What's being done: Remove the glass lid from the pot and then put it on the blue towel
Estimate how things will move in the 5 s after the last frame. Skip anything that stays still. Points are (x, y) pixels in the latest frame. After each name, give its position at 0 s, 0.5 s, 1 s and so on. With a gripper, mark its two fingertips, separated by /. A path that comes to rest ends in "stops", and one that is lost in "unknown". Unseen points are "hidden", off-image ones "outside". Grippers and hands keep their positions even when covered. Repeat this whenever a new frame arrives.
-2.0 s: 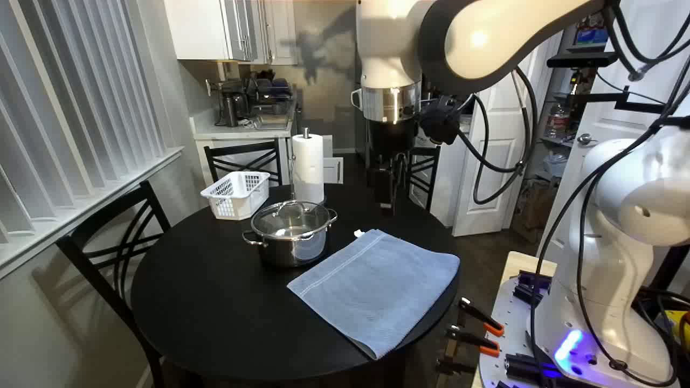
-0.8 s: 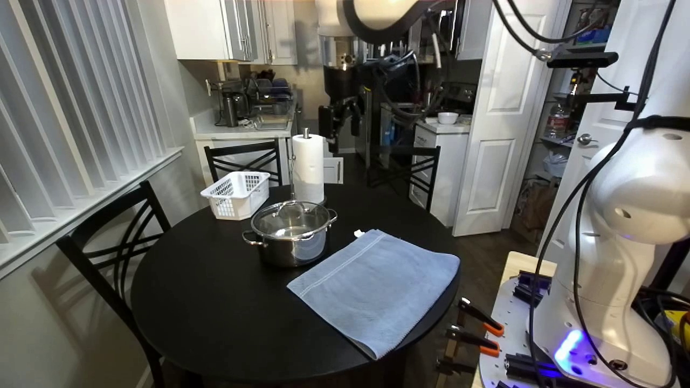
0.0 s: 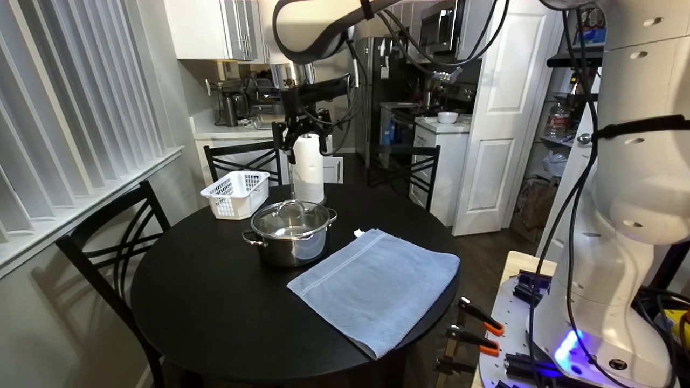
gripper: (323, 152)/(295, 163) (326, 155)/(295, 163) (321, 160)/(288, 166) (294, 195)/(263, 195) (280, 193)/(256, 187) (274, 189)/(259, 179) (280, 190)/(275, 178) (293, 192)/(292, 180) (294, 191)/(293, 180) (296, 194)/(295, 183) (303, 206)/(302, 198)

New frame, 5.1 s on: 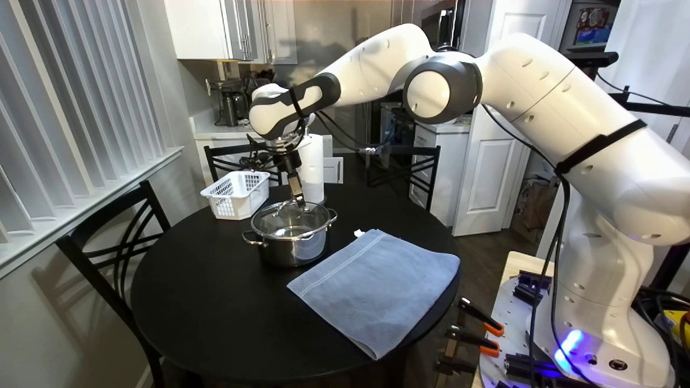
glass lid: (290, 219) (290, 219) (290, 219) (290, 219) (290, 217) (290, 213) (293, 201) (307, 194) (326, 191) (339, 192) (351, 205)
gripper: (303, 206)/(301, 198) (299, 203)/(295, 196) (297, 209)/(293, 200) (292, 210)/(288, 200) (288, 207)/(286, 201) (288, 204)/(287, 202) (289, 185)/(289, 182) (300, 186)/(300, 184) (322, 179)/(322, 178) (336, 179)/(337, 178) (347, 190)/(347, 188)

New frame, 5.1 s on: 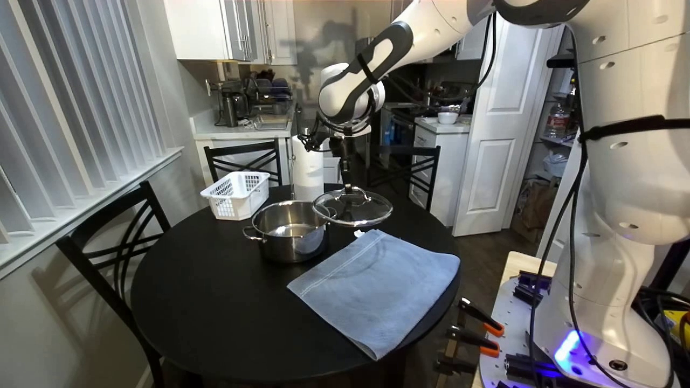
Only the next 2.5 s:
glass lid: (353, 207) (368, 222) (383, 237) (387, 248) (383, 257) (376, 267)
gripper: (349, 193)/(349, 191) (357, 206)/(357, 204) (381, 224)/(380, 221) (383, 237)/(381, 234) (381, 244)/(378, 241) (375, 256)/(372, 252)

